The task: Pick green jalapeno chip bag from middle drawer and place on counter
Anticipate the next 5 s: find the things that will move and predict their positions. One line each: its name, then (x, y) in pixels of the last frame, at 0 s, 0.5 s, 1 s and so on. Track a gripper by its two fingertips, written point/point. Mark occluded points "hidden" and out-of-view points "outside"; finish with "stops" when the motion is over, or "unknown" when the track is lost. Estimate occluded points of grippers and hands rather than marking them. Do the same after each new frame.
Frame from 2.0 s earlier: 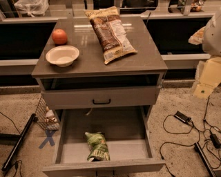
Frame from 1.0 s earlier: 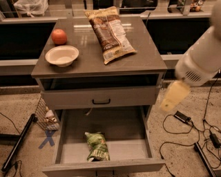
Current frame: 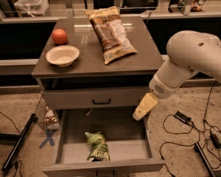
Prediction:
robot gripper: (136, 119)/(135, 110) (127, 149)/(126, 138) (117, 160)/(117, 148) (106, 161)/(107, 150) (94, 167)/(95, 155) (92, 164)/(93, 152) (89, 157)/(91, 146) (91, 152)/(93, 142) (93, 148)/(95, 138) (93, 148)/(96, 139) (96, 143)/(98, 137)

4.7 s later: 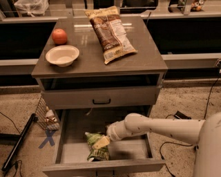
green jalapeno chip bag: (98, 147) (99, 146) (99, 145) (97, 144) (107, 135) (124, 116) (135, 87) (140, 59) (132, 49) (125, 47) (126, 48)
robot gripper: (93, 148)/(95, 138) (98, 141)/(99, 137) (99, 139)/(100, 136) (98, 139)/(99, 135) (108, 129)/(110, 124) (126, 108)/(127, 104) (137, 78)/(138, 74) (141, 49)/(142, 46) (134, 37)/(135, 34) (129, 33)/(129, 31) (130, 35)/(130, 32)

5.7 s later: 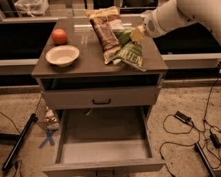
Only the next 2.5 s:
green jalapeno chip bag: (128, 49) (130, 48) (134, 47) (136, 49) (138, 50) (140, 50)
robot gripper: (131, 37)/(132, 35) (132, 37)/(133, 34) (135, 37)/(136, 34) (135, 38)/(136, 36) (129, 43)/(133, 35) (124, 46)/(131, 35)

